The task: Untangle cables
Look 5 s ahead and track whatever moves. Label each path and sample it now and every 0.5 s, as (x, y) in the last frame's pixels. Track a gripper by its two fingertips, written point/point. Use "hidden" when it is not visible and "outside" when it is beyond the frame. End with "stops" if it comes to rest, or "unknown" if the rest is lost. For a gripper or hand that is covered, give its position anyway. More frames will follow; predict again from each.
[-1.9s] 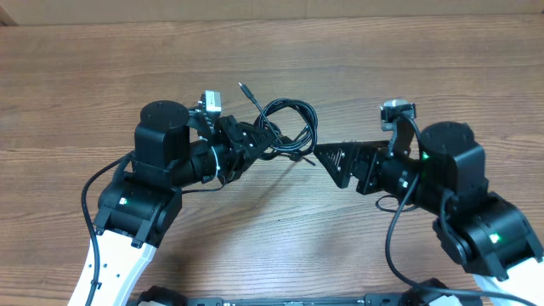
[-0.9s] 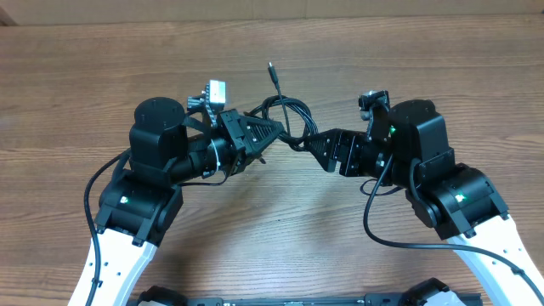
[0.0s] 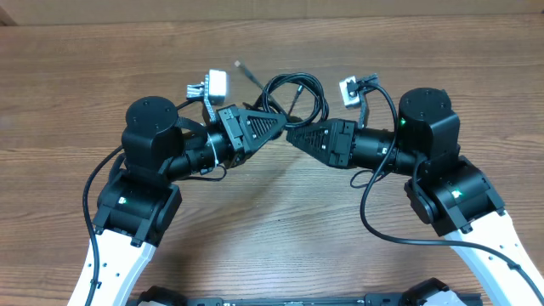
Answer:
tangled black cable bundle: (289, 105) (291, 106) (281, 107) (281, 107) (283, 107) (285, 112) (295, 125) (302, 142) (307, 161) (312, 175) (316, 172)
robot's left gripper: (284, 121)/(284, 121) (287, 125)/(287, 125) (275, 122)/(275, 122) (274, 122)/(274, 122) (276, 126)/(276, 125) (272, 124)/(276, 119) (267, 129)/(283, 131) (269, 151)/(298, 188) (273, 140)/(299, 186) (298, 161)/(310, 190) (303, 157)/(315, 183)
robot's right gripper: (291, 137)/(293, 137) (295, 143)/(306, 145) (304, 139)/(323, 146) (298, 143)/(316, 135) (304, 131)/(309, 127) (305, 132)/(306, 132) (312, 136)/(312, 136) (320, 164)/(321, 164) (320, 183)/(320, 183) (320, 188)/(320, 188) (324, 191)/(324, 191)

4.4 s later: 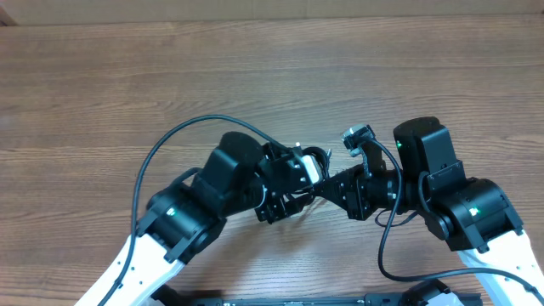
tangled black cable bundle: (311, 176) (315, 172) (316, 177) (316, 179) (313, 179) (306, 182) (304, 177) (303, 173) (312, 171) (321, 170) (328, 192)
robot's left gripper: (294, 157)/(309, 193) (303, 158)/(314, 183) (302, 152)/(317, 187) (299, 160)/(313, 193) (301, 161)/(313, 189) (299, 158)/(309, 174) (295, 154)/(295, 155) (304, 151)/(304, 151) (309, 156)/(309, 156) (328, 171)/(328, 171) (327, 192)/(327, 192)
robot's right gripper: (319, 190)/(319, 189) (322, 190)/(322, 190) (325, 193)/(325, 193) (323, 195)/(323, 195) (319, 192)/(319, 192) (311, 198)/(312, 198) (315, 202)/(315, 202) (305, 190)/(324, 177) (312, 160)/(339, 156) (339, 144)/(371, 150) (370, 145)/(411, 160)

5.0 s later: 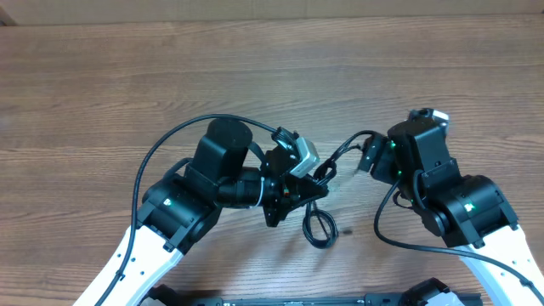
tangled black cable bundle: (328, 192) (321, 181) (317, 167) (313, 153) (308, 149) (304, 168) (308, 187) (304, 200) (299, 208) (296, 215) (295, 218)
robot's left gripper: (327, 192)/(327, 192) (319, 177)/(319, 177) (308, 157)/(308, 157) (311, 136)/(311, 136) (314, 133)/(314, 132) (295, 131)/(316, 119) (257, 133)/(290, 144) (244, 168)/(275, 195) (236, 174)/(259, 218) (237, 174)/(258, 219) (259, 187)/(268, 222)
robot's right gripper: (370, 145)/(411, 160) (373, 164)/(418, 181) (336, 187)/(376, 192) (303, 177)/(333, 158) (300, 165)/(311, 155) (310, 169)/(310, 169) (311, 174)/(311, 174) (308, 178)/(308, 178) (302, 189)/(302, 189) (297, 201)/(297, 201) (297, 204)/(297, 204)

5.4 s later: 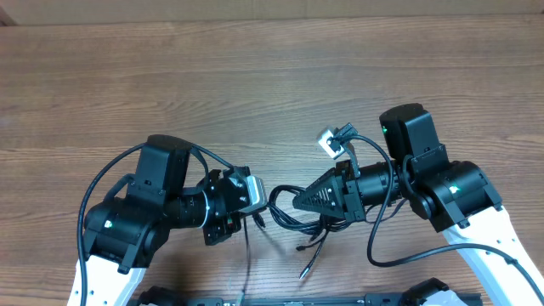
tangled black cable bundle: (295, 221) (284, 211) (266, 181) (284, 162) (292, 141) (287, 138) (297, 159) (320, 190) (323, 191) (323, 189) (317, 184)
robot's left gripper: (264, 206)/(264, 207) (264, 204)/(264, 204) (252, 178)/(252, 178) (268, 157)/(269, 157) (278, 136)/(278, 136) (279, 138)/(279, 138) (258, 131)/(290, 154) (259, 155)/(286, 196) (286, 165)/(310, 207) (278, 151)/(309, 186) (258, 141)/(298, 166)
robot's right gripper: (297, 204)/(297, 203) (292, 199)/(312, 182) (295, 172)/(324, 179) (306, 122)/(317, 152) (306, 102)/(306, 117) (306, 106)/(306, 106) (316, 133)/(316, 133) (328, 162)/(328, 162) (328, 168)/(328, 168) (326, 169)/(326, 169) (324, 173)/(324, 173)

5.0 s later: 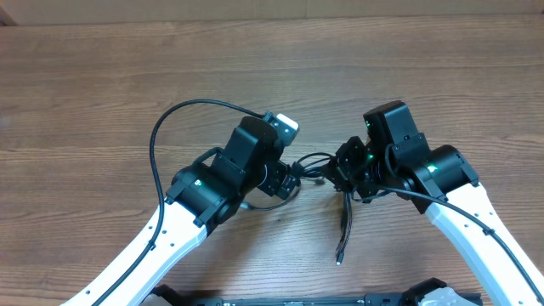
tangled black cable bundle: (317, 184) (313, 193) (297, 193) (293, 182) (289, 180) (289, 180) (286, 175) (286, 175) (286, 175) (288, 178) (292, 182)
robot's left gripper: (258, 141)/(298, 166) (271, 152)/(302, 182) (287, 169)/(310, 211) (254, 159)/(290, 190) (232, 141)/(268, 161) (261, 151)/(273, 161) (251, 137)/(271, 154) (252, 130)/(277, 153) (255, 133)/(278, 157) (267, 143)/(275, 151) (274, 156)/(274, 156)
robot's right gripper: (324, 173)/(324, 173) (324, 174)/(324, 174) (317, 173)/(317, 173) (319, 165)/(345, 189) (325, 168)/(353, 191) (326, 167)/(354, 190) (326, 166)/(355, 189) (326, 165)/(354, 188) (327, 167)/(355, 190) (327, 167)/(355, 190) (329, 172)/(357, 195)

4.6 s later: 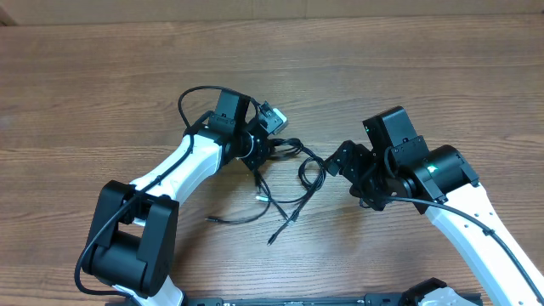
tangled black cable bundle: (288, 178) (292, 183) (295, 183) (297, 184) (298, 181) (300, 178) (301, 174) (301, 172) (298, 169) (288, 159) (275, 147)
robot's left gripper: (270, 146)/(273, 150) (277, 157)/(277, 157) (279, 147)/(279, 147) (281, 158)/(281, 158) (289, 161)/(289, 162) (289, 161)/(290, 162) (293, 155)/(296, 161) (293, 155)/(296, 162) (294, 158)/(294, 158) (279, 142)/(280, 142) (270, 121)/(270, 121)
robot's right gripper: (327, 168)/(355, 191) (329, 172)/(357, 197) (312, 147)/(325, 172) (300, 138)/(311, 162) (307, 143)/(314, 159) (312, 153)/(313, 153) (314, 153)/(314, 153) (308, 154)/(309, 154) (308, 154)/(309, 154) (307, 159)/(307, 159) (330, 186)/(330, 186)

